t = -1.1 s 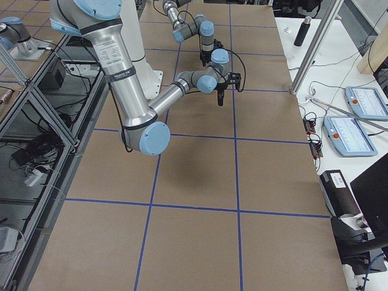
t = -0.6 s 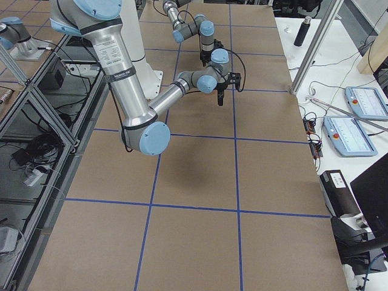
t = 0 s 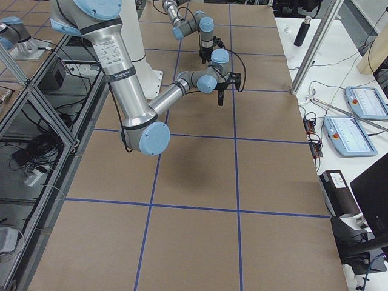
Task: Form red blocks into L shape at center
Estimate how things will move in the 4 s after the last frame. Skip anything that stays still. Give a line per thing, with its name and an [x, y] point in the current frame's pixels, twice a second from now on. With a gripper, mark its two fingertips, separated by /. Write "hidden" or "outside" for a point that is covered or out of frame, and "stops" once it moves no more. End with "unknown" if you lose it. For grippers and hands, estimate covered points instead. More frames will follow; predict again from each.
robot's left gripper: [204, 63]/[211, 69] [202, 50]/[208, 56] [211, 28]/[212, 34] [219, 4]/[217, 10] outside/[219, 1] outside stops
robot's right gripper: [222, 92]/[221, 104] [226, 93]/[225, 106] [236, 105]/[236, 119] [244, 129]/[246, 146] [243, 152]/[247, 171] [241, 156]/[246, 176] [239, 159]/[244, 179] stops

